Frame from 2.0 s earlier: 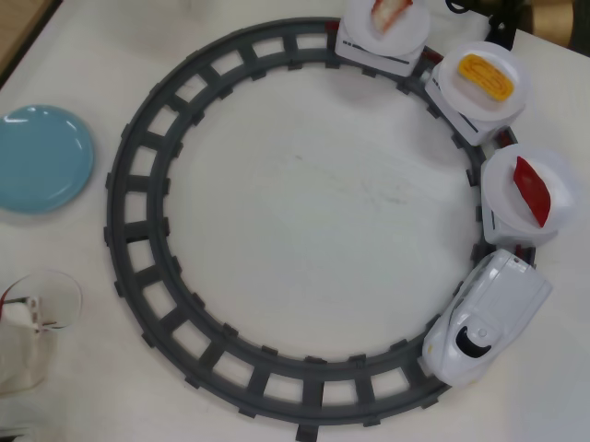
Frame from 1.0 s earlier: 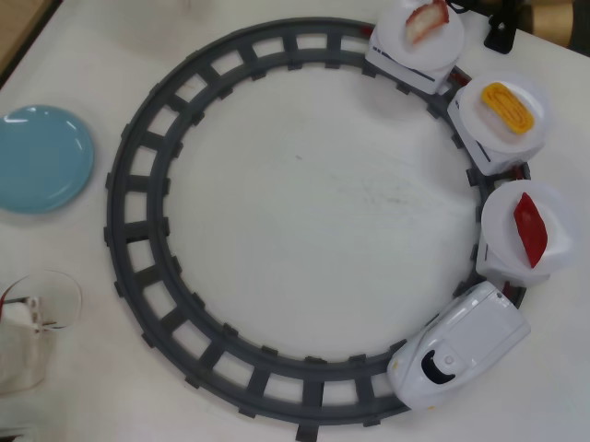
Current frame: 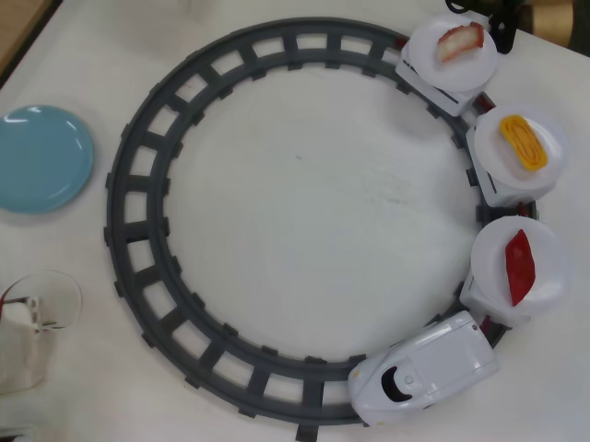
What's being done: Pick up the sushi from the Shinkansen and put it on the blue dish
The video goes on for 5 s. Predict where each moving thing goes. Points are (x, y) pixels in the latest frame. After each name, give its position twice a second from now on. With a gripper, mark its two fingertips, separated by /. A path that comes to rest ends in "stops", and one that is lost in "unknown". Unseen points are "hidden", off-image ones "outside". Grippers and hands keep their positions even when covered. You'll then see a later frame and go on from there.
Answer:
red tuna sushi: (519, 267) (512, 285) (499, 303) (486, 319) (471, 334) (454, 347) (434, 357) (414, 367) (393, 375) (371, 380) (348, 382)
yellow egg sushi: (524, 143) (528, 161) (532, 181) (532, 200) (532, 220) (528, 240) (521, 259) (514, 278) (505, 296) (492, 313) (478, 329)
red and white octopus sushi: (460, 42) (475, 55) (490, 69) (502, 85) (514, 101) (524, 119) (531, 139) (537, 159) (542, 179) (544, 199) (543, 220)
white Shinkansen locomotive: (423, 368) (403, 377) (381, 384) (358, 388) (334, 390) (311, 389) (290, 385) (269, 381) (247, 374) (227, 364) (207, 352)
train car with white plate: (515, 269) (509, 286) (499, 304) (485, 321) (471, 336) (454, 349) (436, 359) (418, 370) (398, 378) (376, 384) (353, 387)
train car with white plate: (516, 154) (522, 171) (527, 191) (527, 209) (526, 229) (522, 248) (516, 266) (510, 285) (500, 302) (488, 319) (474, 332)
train car with white plate: (448, 63) (462, 74) (475, 87) (487, 102) (499, 118) (508, 135) (515, 153) (522, 171) (526, 190) (528, 208) (527, 227)
white robot gripper: (53, 322)/(53, 329) (55, 327)/(55, 333) (46, 306)/(46, 313) (63, 286)/(62, 294) (113, 271)/(112, 280) (155, 268)/(153, 278) (183, 284)/(180, 294) (210, 300)/(207, 310) (234, 324)/(227, 340) (254, 351)/(241, 378) (263, 367)/(245, 408)

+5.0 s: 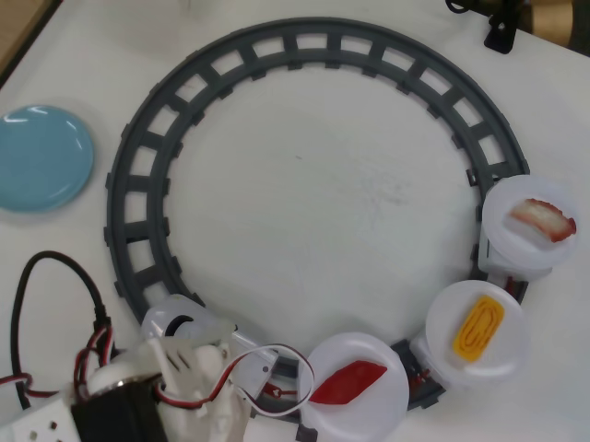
red tuna sushi: (348, 382) (326, 381) (304, 378) (282, 372) (263, 364) (245, 352) (227, 341) (206, 326) (188, 311) (180, 304) (175, 304)
yellow egg sushi: (478, 329) (461, 343) (442, 356) (422, 365) (400, 372) (378, 377) (356, 381) (332, 383) (309, 381) (287, 377) (268, 372)
red and white octopus sushi: (543, 220) (539, 241) (535, 262) (527, 282) (516, 301) (503, 318) (490, 336) (473, 351) (454, 364) (435, 375) (419, 383)
white Shinkansen locomotive: (207, 352) (190, 337) (173, 323) (160, 305) (151, 288) (144, 270) (137, 252) (132, 232) (131, 211) (132, 191) (133, 176)
train car with white plate: (353, 387) (330, 387) (307, 386) (285, 381) (265, 374) (246, 366) (226, 357) (206, 344) (188, 328) (173, 314) (161, 301)
train car with white plate: (474, 332) (457, 346) (439, 358) (419, 369) (398, 376) (377, 380) (355, 385) (332, 387) (309, 386) (287, 383) (269, 378)
train car with white plate: (527, 227) (523, 246) (518, 266) (510, 285) (500, 301) (488, 316) (476, 332) (460, 346) (442, 358) (424, 369) (408, 375)
white robot gripper: (263, 367)/(245, 408) (296, 367)/(277, 408) (318, 365)/(299, 406) (299, 353)/(278, 393) (278, 342)/(257, 382) (256, 331)/(234, 371) (234, 321)/(212, 361) (200, 303)/(179, 342) (173, 290)/(155, 323) (166, 289)/(153, 315) (160, 290)/(150, 310)

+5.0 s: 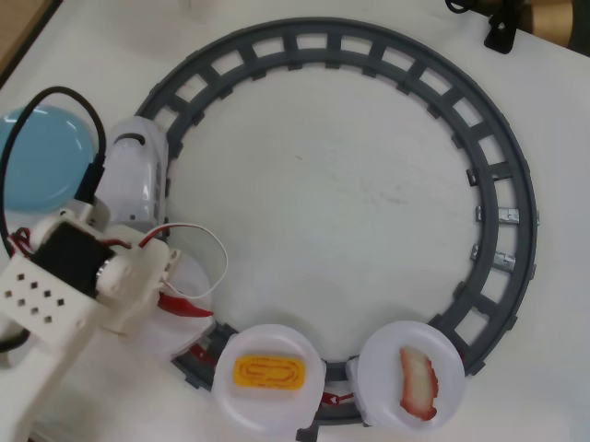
red tuna sushi: (175, 304) (151, 258) (101, 207) (53, 164) (28, 154) (33, 164) (41, 170) (50, 168) stops
yellow egg sushi: (268, 372) (247, 363) (227, 352) (207, 341) (188, 325) (172, 308) (159, 290) (146, 272) (139, 252) (132, 232) (128, 213)
red and white octopus sushi: (419, 383) (395, 390) (369, 394) (343, 397) (315, 396) (290, 392) (265, 386) (241, 377) (219, 365) (198, 352) (180, 339)
white Shinkansen locomotive: (133, 176) (136, 160) (140, 143) (145, 127) (154, 112) (165, 99) (179, 85) (193, 72) (208, 63) (224, 53) (240, 45)
train car with white plate: (161, 301) (149, 283) (140, 265) (132, 246) (126, 224) (124, 203) (124, 183) (128, 165) (134, 147) (140, 130) (148, 114)
train car with white plate: (269, 378) (247, 370) (227, 360) (207, 349) (189, 334) (173, 318) (158, 301) (147, 283) (139, 264) (131, 244) (127, 226)
train car with white plate: (408, 375) (387, 381) (364, 385) (341, 388) (315, 387) (291, 384) (268, 378) (246, 370) (226, 359) (207, 347) (189, 335)
white robot gripper: (160, 290)/(150, 310) (133, 246)/(126, 267) (79, 199)/(78, 219) (29, 162)/(36, 180) (6, 159)/(17, 176) (14, 166)/(27, 184) (6, 151)/(19, 187) (8, 146)/(27, 185) (8, 147)/(24, 198) (8, 151)/(19, 214) (12, 218)/(18, 254)

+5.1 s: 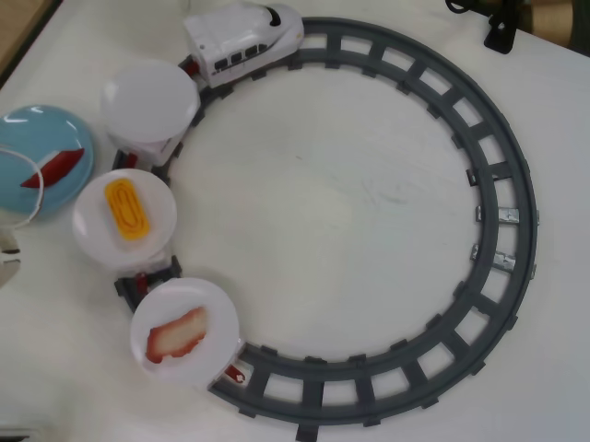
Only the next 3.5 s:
yellow egg sushi: (127, 209) (126, 189) (126, 168) (129, 149) (134, 131) (141, 113) (151, 96) (161, 81)
red and white octopus sushi: (176, 336) (160, 318) (146, 300) (135, 280) (125, 259) (119, 237) (115, 216) (114, 193)
white Shinkansen locomotive: (243, 43) (261, 36) (280, 31) (299, 28) (317, 27) (335, 27) (353, 29) (370, 34)
train car with white plate: (150, 110) (161, 96) (173, 81) (187, 67) (201, 56) (217, 46) (234, 37) (251, 30)
train car with white plate: (126, 222) (124, 202) (124, 182) (127, 163) (132, 145) (139, 127) (150, 111) (161, 97)
train car with white plate: (185, 332) (171, 317) (158, 300) (146, 283) (137, 263) (130, 243) (126, 223) (124, 203)
white robot gripper: (13, 239)/(18, 265) (36, 294)/(37, 308) (75, 312)/(75, 322) (78, 310)/(78, 319) (87, 326)/(87, 334) (93, 325)/(94, 334) (91, 315)/(93, 322) (84, 308)/(87, 315)

